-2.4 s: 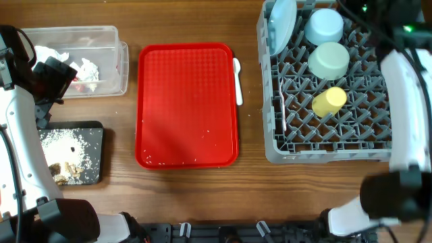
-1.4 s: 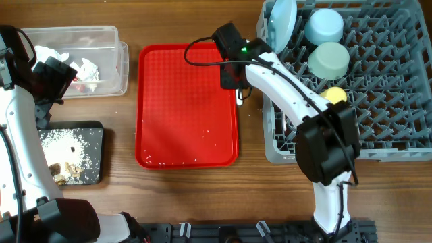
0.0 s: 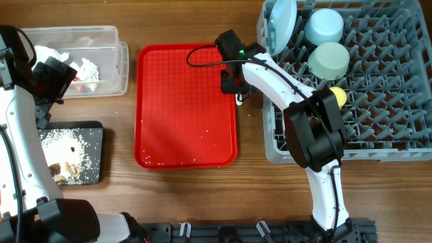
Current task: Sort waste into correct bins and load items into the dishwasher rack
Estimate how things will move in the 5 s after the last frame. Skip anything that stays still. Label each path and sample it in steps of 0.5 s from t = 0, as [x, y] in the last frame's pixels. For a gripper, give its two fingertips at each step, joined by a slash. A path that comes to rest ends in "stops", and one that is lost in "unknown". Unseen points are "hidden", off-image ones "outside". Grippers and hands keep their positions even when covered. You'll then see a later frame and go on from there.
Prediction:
white plastic spoon: [238, 80] [238, 80] [238, 80] [238, 80] [238, 80] [238, 80] [255, 79] [274, 82] [279, 108] [276, 119] [276, 119]
robot's right gripper: [235, 88]/[235, 88] [231, 90]/[231, 90] [232, 88]/[240, 88] [231, 71]/[240, 71] [233, 81]/[240, 80] [237, 82]/[239, 81] [247, 73]/[249, 73] [287, 79]/[289, 79] [282, 87]/[292, 87] [301, 78]/[312, 80] [303, 124]/[338, 139]

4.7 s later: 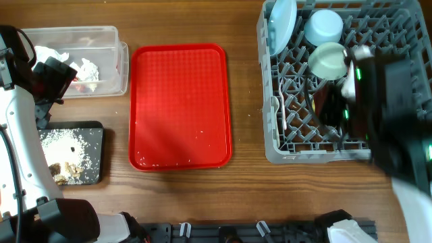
robot's right gripper: [317, 98]/[329, 101] [302, 122]/[335, 139] [276, 107]/[309, 101] [286, 129]/[317, 122] [316, 122]/[350, 124] [316, 122]/[350, 124] [313, 123]/[353, 120] [311, 126]/[350, 121] [314, 124]/[353, 121] stops

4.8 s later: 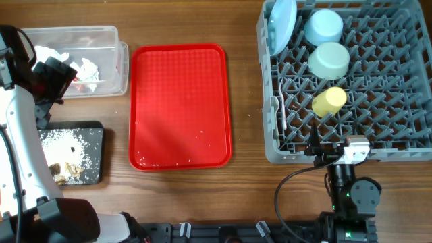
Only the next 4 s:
robot's left gripper: [49, 113]/[70, 79] [50, 116]/[72, 83] [94, 128]/[125, 109] [93, 141]/[126, 126] [107, 131]/[138, 124] [115, 129]/[150, 128] stops

